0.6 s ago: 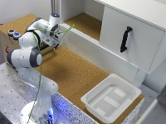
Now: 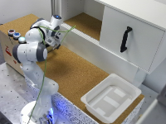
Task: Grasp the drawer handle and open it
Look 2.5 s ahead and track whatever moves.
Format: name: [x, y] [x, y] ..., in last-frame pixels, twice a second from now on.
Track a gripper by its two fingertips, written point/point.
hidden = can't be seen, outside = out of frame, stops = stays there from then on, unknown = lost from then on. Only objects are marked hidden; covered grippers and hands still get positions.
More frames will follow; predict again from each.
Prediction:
gripper: [55, 46]/[48, 41] [54, 45]/[46, 41] [53, 47]/[46, 42] [51, 48]/[45, 43] stops

